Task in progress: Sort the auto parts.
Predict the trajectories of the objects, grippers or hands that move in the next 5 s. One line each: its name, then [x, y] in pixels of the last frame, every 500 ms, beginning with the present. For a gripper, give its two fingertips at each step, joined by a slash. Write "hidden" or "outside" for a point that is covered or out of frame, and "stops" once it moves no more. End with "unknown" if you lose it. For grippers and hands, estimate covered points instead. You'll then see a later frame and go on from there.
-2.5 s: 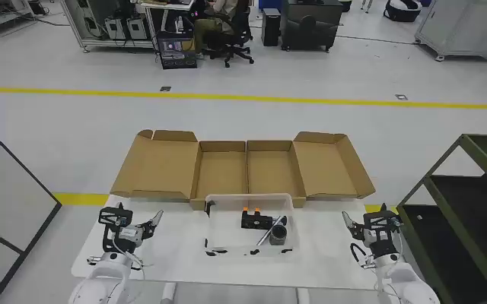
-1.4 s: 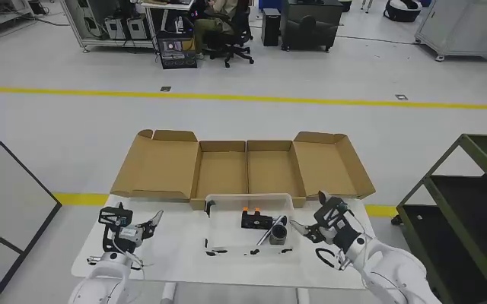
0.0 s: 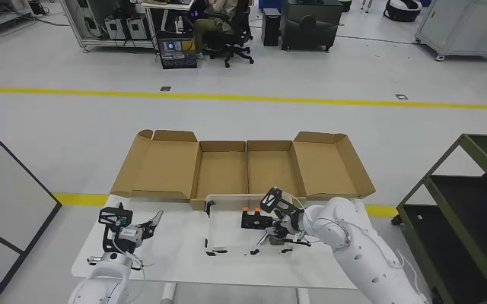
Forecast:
dark metal cylinder: [279, 235] [279, 235] [280, 222] [282, 200] [284, 178] [287, 178] [287, 182] [278, 177] [274, 176] stops
right gripper: [266, 234]/[280, 221] [270, 237]/[282, 227] [274, 223]/[284, 215] [277, 198]/[287, 191] [281, 173]/[290, 167] [282, 171]/[292, 168] [282, 176]/[292, 173] [276, 166]/[295, 158] [269, 190]/[288, 173] [260, 238]/[274, 208] [261, 245]/[272, 218]

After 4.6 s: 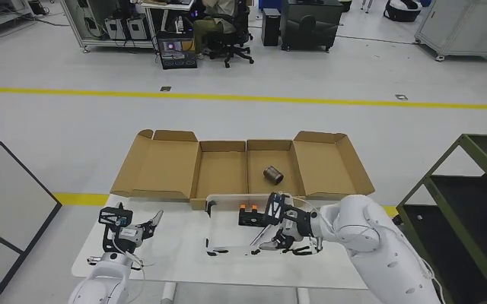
black part with orange caps: [257, 218] [257, 218] [257, 218] [257, 218] [258, 218] [258, 217] [258, 217] [256, 218] [253, 218] [249, 219] [247, 217]
silver metal rod: [265, 230] [265, 230] [265, 230] [265, 230] [265, 230] [265, 230] [268, 231] [271, 233] [262, 237] [254, 241] [255, 236]
right gripper: [259, 247]/[271, 215] [262, 244]/[272, 218] [260, 236]/[271, 220] [261, 236]/[270, 221] [263, 236]/[269, 223] [263, 236]/[266, 223] [263, 235]/[262, 223] [263, 233]/[261, 221] [261, 230]/[260, 217] [259, 227]/[260, 214] [256, 224]/[258, 211]

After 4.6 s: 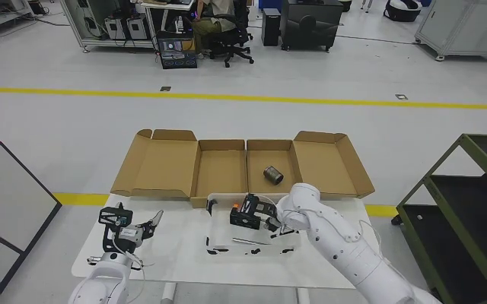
black part with orange caps: [248, 219] [246, 216] [245, 213] [243, 211] [252, 220] [254, 221] [255, 222] [256, 223] [251, 220] [246, 215] [239, 193]
silver metal rod: [252, 242] [256, 234] [260, 227] [264, 220] [254, 241] [253, 238] [253, 236] stops
right gripper: [259, 226]/[259, 213] [255, 224]/[257, 211] [252, 221]/[255, 209] [248, 218]/[253, 207] [255, 227]/[261, 215] [254, 229]/[261, 217] [254, 229]/[260, 217] [254, 226]/[259, 215] [250, 225]/[255, 215] [245, 220]/[250, 209] [238, 199]/[244, 187]

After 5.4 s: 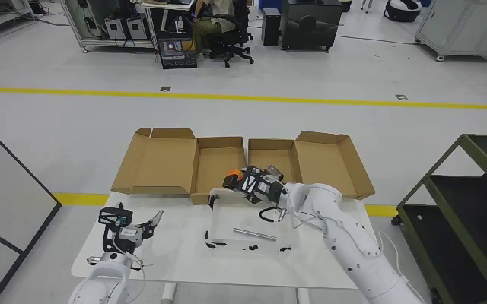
black part with orange caps: [240, 184] [233, 150] [226, 166] [228, 165] [228, 166] [232, 178] [234, 185] stops
right gripper: [239, 190]/[245, 177] [231, 155]/[237, 144] [224, 171]/[230, 160] [225, 169]/[231, 158] [225, 169]/[232, 158] [216, 159]/[234, 142] [210, 165]/[229, 141] [208, 184]/[219, 151] [206, 202]/[210, 161] [228, 236]/[217, 189] [292, 210]/[285, 172]

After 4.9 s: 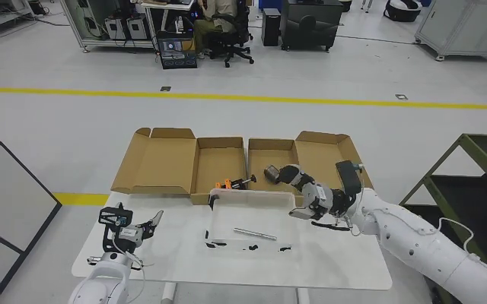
left gripper: [121, 202]/[162, 211] [141, 194]/[180, 209] [189, 197]/[219, 223] [215, 198]/[240, 233] [256, 215]/[269, 253] [256, 211]/[266, 230] [258, 221]/[264, 233] [257, 224]/[263, 233] [257, 224]/[264, 234] [257, 230]/[261, 238] [256, 228]/[258, 235]
right gripper: [289, 214]/[281, 174] [302, 197]/[304, 165] [299, 204]/[298, 172] stops

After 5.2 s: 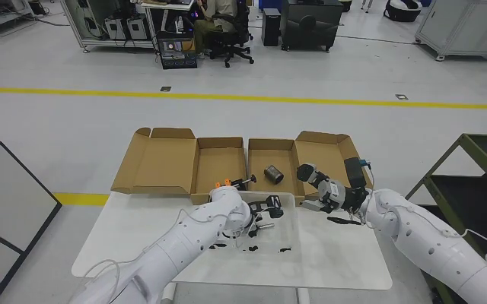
silver metal rod: [253, 228] [254, 222] [254, 217] [259, 213] [273, 191] [279, 181] hidden hidden hidden hidden hidden
left gripper: [255, 225]/[256, 233] [255, 220]/[256, 228] [255, 214]/[256, 223] [259, 210]/[262, 218] [274, 188]/[276, 195] [280, 178]/[282, 186] [281, 176]/[283, 184] [282, 176]/[284, 182] [278, 176]/[282, 182] [277, 166]/[290, 179] [277, 157]/[298, 175]
right gripper: [300, 204]/[299, 171] [300, 204]/[299, 171] [300, 204]/[299, 171] [301, 199]/[300, 168] [321, 193]/[319, 162] [326, 197]/[323, 165] stops

